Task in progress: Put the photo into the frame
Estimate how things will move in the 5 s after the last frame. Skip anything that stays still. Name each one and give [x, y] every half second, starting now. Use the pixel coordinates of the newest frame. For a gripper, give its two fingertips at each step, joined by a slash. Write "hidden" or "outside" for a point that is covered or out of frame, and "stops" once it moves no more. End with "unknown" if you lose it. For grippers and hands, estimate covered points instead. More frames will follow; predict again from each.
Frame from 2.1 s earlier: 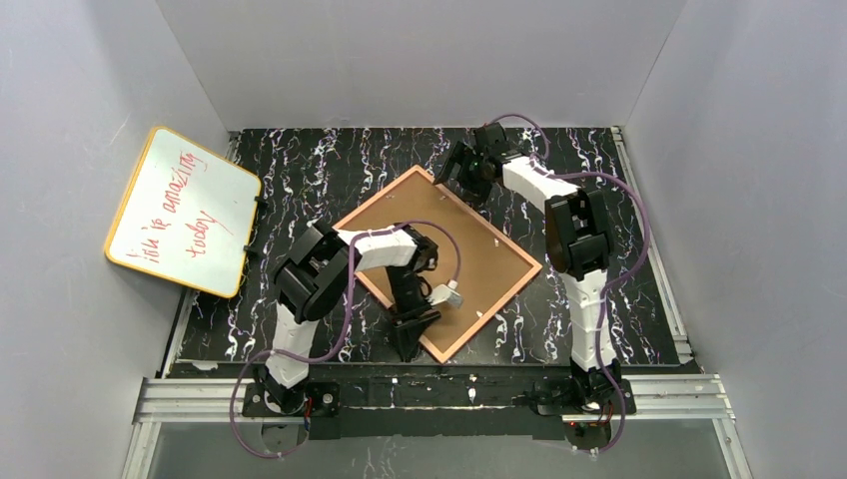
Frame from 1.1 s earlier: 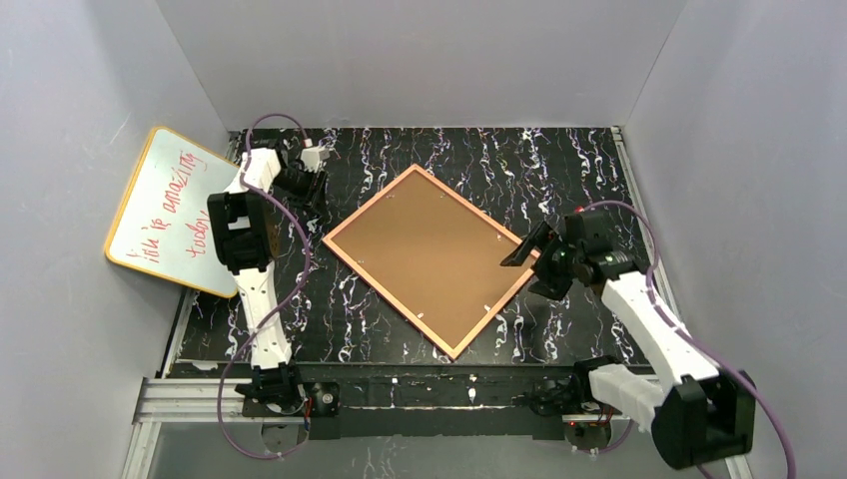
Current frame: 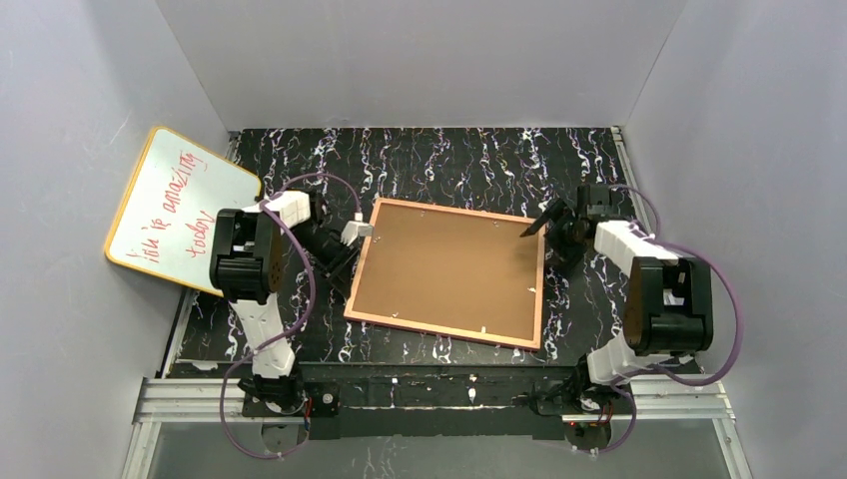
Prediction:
robot's left gripper: [344, 293]/[348, 296] [340, 273]/[346, 273] [352, 285]/[355, 284] [353, 286]/[356, 285] [353, 286]/[356, 285] [353, 286]/[356, 285] [353, 286]/[356, 285] [354, 286]/[357, 285] [354, 286]/[357, 285] [338, 266]/[343, 266] [315, 251]/[331, 259]
robot's right gripper: [523, 234]/[545, 260] [473, 199]/[494, 220] [388, 230]/[406, 246] [370, 224]/[384, 239] [367, 226]/[381, 241] [365, 227]/[378, 242] [364, 226]/[376, 240] [365, 228]/[374, 239] [366, 230]/[373, 237] [361, 227]/[379, 237] [393, 306]/[414, 291]

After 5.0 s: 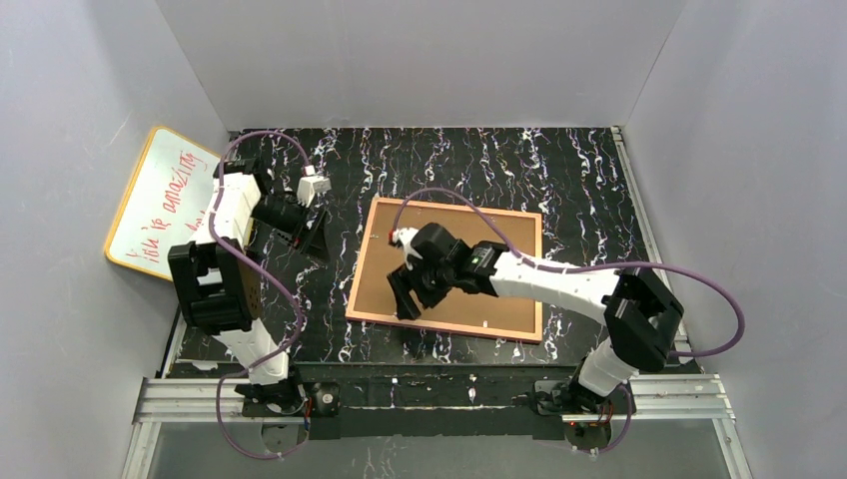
pink picture frame with photo: [451, 266] [451, 266] [451, 266] [451, 266] [452, 267] [451, 264] [445, 257] [435, 257] [430, 254] [429, 248] [426, 239]
robot's left gripper: [314, 252]/[330, 260] [306, 268]/[325, 282] [304, 267]/[324, 282] [304, 263]/[324, 278] [313, 258]/[328, 282] [319, 275]/[328, 306] [328, 265]/[327, 305] [349, 251]/[342, 283] [361, 244]/[359, 250] [357, 238]/[357, 244] [354, 229]/[354, 235]
robot's right gripper: [398, 314]/[419, 298] [415, 335]/[426, 320] [419, 329]/[429, 313] [423, 327]/[428, 319] [422, 328]/[428, 318] [422, 325]/[426, 318] [399, 294]/[403, 288] [383, 281]/[387, 275] [381, 273]/[385, 268] [398, 269]/[425, 235] [418, 280]/[440, 240]

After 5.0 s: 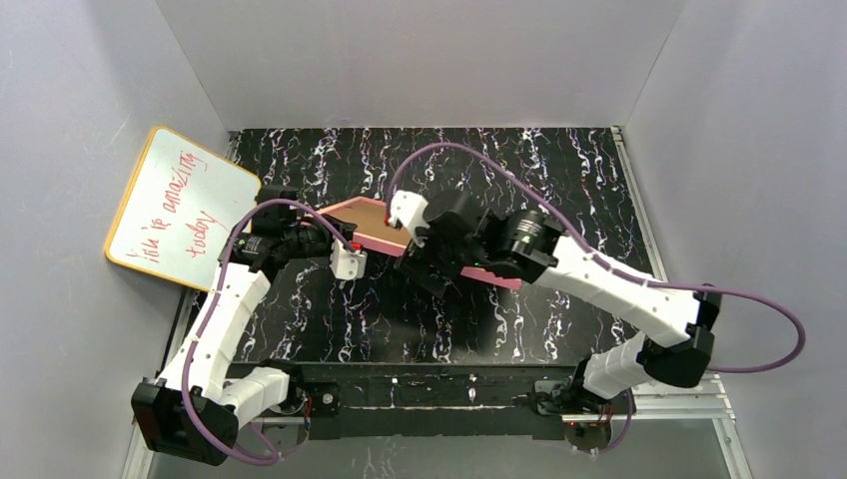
pink picture frame with photo: [426, 239] [426, 239] [424, 237] hidden [429, 176] [453, 192] [457, 219] [441, 236] [442, 244] stops
robot's left gripper: [354, 229]/[354, 235] [354, 229]/[354, 235] [354, 226]/[354, 233] [345, 178]/[355, 221] [301, 94]/[339, 127] [310, 144]/[344, 167] [311, 175]/[343, 194] [306, 222]/[336, 234] [305, 231]/[335, 243] [300, 227]/[332, 231] [300, 244]/[332, 245]
robot's right gripper: [418, 278]/[440, 239] [429, 269]/[442, 238] [432, 261]/[439, 242] [427, 246]/[431, 236] [429, 185]/[438, 180] [480, 174]/[488, 177] [489, 218]/[495, 222] [480, 242]/[488, 248] [478, 252]/[503, 266] [527, 216]/[562, 229] [558, 231]/[592, 246]

